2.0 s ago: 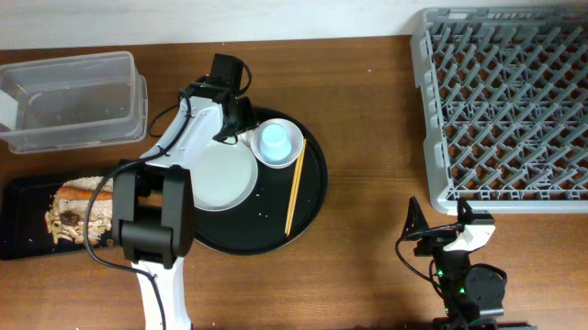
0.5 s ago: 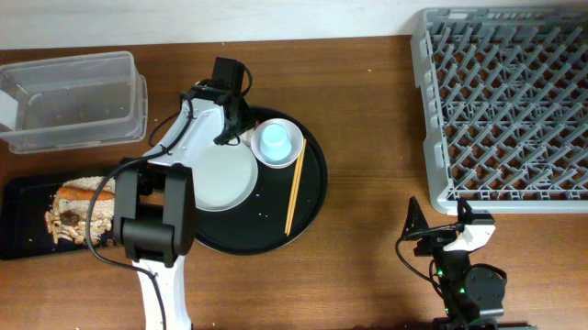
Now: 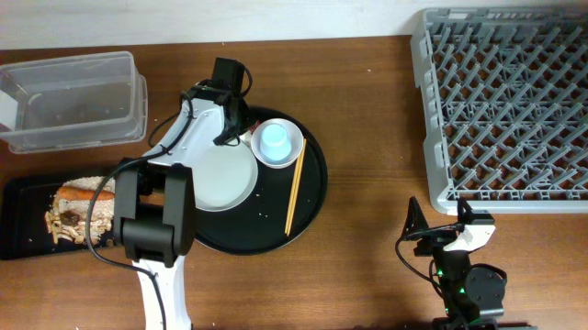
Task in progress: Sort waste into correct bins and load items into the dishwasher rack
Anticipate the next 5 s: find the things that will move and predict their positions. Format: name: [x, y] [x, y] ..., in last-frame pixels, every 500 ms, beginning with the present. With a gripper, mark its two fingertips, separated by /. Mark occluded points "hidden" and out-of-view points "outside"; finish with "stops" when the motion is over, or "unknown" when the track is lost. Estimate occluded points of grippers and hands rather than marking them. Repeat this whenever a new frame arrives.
crumpled white napkin: [239, 134] [233, 130] [183, 102] hidden [90, 126] stops
red wrapper: [231, 127] [231, 127] [231, 127] [231, 127] [231, 127] [231, 127] [231, 127] [231, 127] [231, 127] [233, 126] [251, 127]
small white bowl: [277, 143] [277, 143] [277, 143] [277, 143] [277, 143] [277, 143] [277, 143] [277, 143] [277, 143] [277, 143] [283, 156]
light blue cup: [275, 141] [275, 141] [275, 141] [275, 141] [275, 141] [275, 141] [275, 141] [275, 141] [275, 141] [275, 141] [282, 154]
pair of wooden chopsticks: [295, 187] [295, 187] [295, 187] [295, 187] [295, 187] [295, 187] [295, 187] [295, 187] [295, 187] [295, 187] [288, 204]
robot's left gripper: [237, 129]/[237, 129] [228, 115]/[228, 115] [184, 89]/[184, 89] [87, 67]/[88, 66] [58, 100]/[88, 66] [116, 73]/[148, 44] [212, 109]/[251, 95] [199, 124]/[240, 117] [206, 123]/[245, 116] [210, 132]/[246, 126] [229, 129]/[232, 128]

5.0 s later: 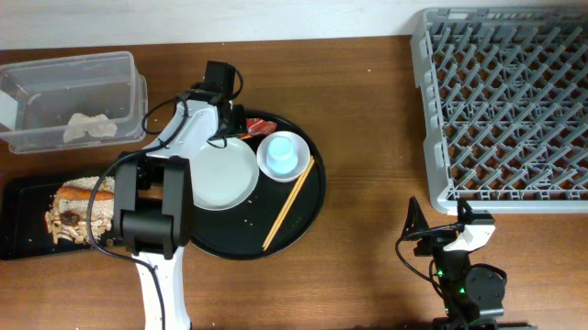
pale round plate: [218, 173] [217, 175] [217, 175] [217, 175] [217, 177] [217, 177] [217, 177] [217, 177] [215, 189] [214, 194] [214, 194]
robot's left gripper: [229, 129]/[232, 128] [233, 127]/[233, 127] [218, 123]/[236, 120] [218, 129]/[235, 127] [225, 132]/[230, 131] [228, 123]/[228, 123] [224, 127]/[261, 114] [230, 121]/[230, 121] [226, 144]/[226, 144] [241, 142]/[241, 142] [247, 147]/[262, 132]

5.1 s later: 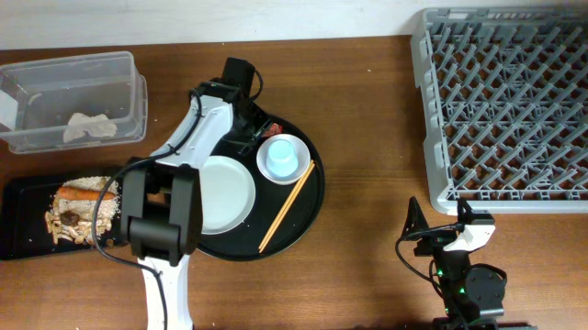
red wrapper: [257, 128] [257, 124] [253, 119] [252, 119] [250, 118] [250, 118] [250, 118] [250, 118] [253, 119] [258, 120] [260, 121]
pale round plate: [214, 194] [215, 190] [217, 186] [217, 186] [217, 186] [217, 186] [217, 186] [217, 186] [216, 185] stops
small white bowl: [283, 159] [283, 153] [283, 146] [283, 146] [283, 146] [283, 146] [283, 146] [283, 146] [283, 147] [284, 153] [284, 155]
light blue cup: [282, 157] [282, 151] [281, 144] [281, 144] [281, 144] [281, 144] [281, 144] [281, 144] [281, 145] [282, 150] [283, 153]
pair of wooden chopsticks: [287, 206] [288, 200] [290, 192] [290, 192] [290, 192] [290, 192] [290, 192] [290, 192] [289, 193] [284, 200] [283, 202]
robot's left gripper: [252, 145]/[266, 129] [253, 142]/[265, 125] [253, 134]/[259, 124] [253, 129]/[253, 129] [253, 130]/[253, 130] [238, 121]/[248, 108] [194, 102]/[220, 91] [216, 118]/[239, 113] [221, 122]/[243, 118] [229, 120]/[244, 118] [229, 120]/[244, 118]

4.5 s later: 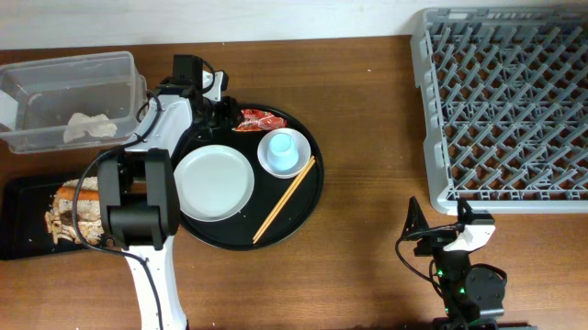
red wrapper: [258, 120] [260, 121] [262, 122] [262, 122] [264, 123] [269, 124] [270, 124] [271, 125] [273, 126] [271, 125] [267, 124]
robot's left gripper: [229, 120]/[244, 118] [229, 120]/[244, 118] [232, 121]/[246, 119] [233, 122]/[245, 121] [233, 120]/[247, 119] [246, 118]/[260, 117] [249, 119]/[256, 118] [247, 121]/[254, 121] [250, 125]/[250, 125] [247, 111]/[247, 111] [214, 101]/[227, 99]

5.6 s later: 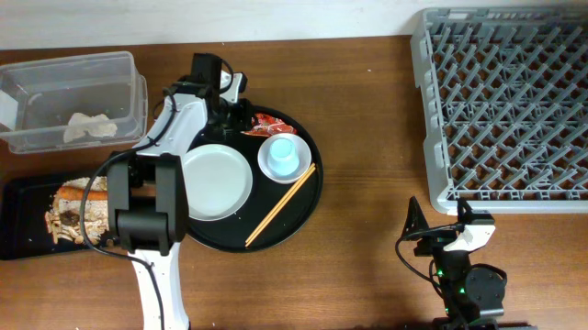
red wrapper: [267, 124] [270, 124] [272, 125] [250, 110] [213, 85] [82, 84] [70, 99] [63, 108] stops
robot's left gripper: [244, 123]/[258, 121] [241, 120]/[256, 119] [248, 122]/[255, 121] [252, 122]/[252, 122] [193, 80]/[193, 80] [58, 90]/[58, 90] [21, 122]/[38, 100] [67, 115]/[76, 96] [37, 132]/[59, 95] [16, 149]/[44, 111] [15, 150]/[43, 111]
robot's right gripper: [414, 197]/[458, 198] [414, 197]/[458, 198] [414, 197]/[458, 198] [414, 197]/[458, 198] [414, 197]/[458, 198] [414, 197]/[458, 198] [414, 197]/[458, 198] [414, 197]/[458, 198] [414, 197]/[458, 198] [414, 197]/[458, 198] [385, 219]/[393, 205]

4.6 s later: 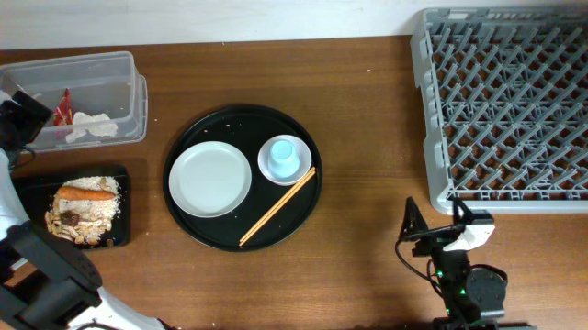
light blue cup: [283, 158] [283, 158] [283, 158] [283, 158] [283, 158] [283, 158] [283, 158] [353, 138] [459, 108] [547, 114] [581, 152]
robot's right gripper: [409, 197]/[451, 197] [393, 217]/[397, 202] [401, 158]/[435, 163] [290, 152]/[334, 146] [263, 132]/[305, 129] [257, 148]/[298, 142] [263, 156]/[298, 152] [269, 142]/[294, 140] [404, 65]/[433, 72] [586, 95]/outside outside

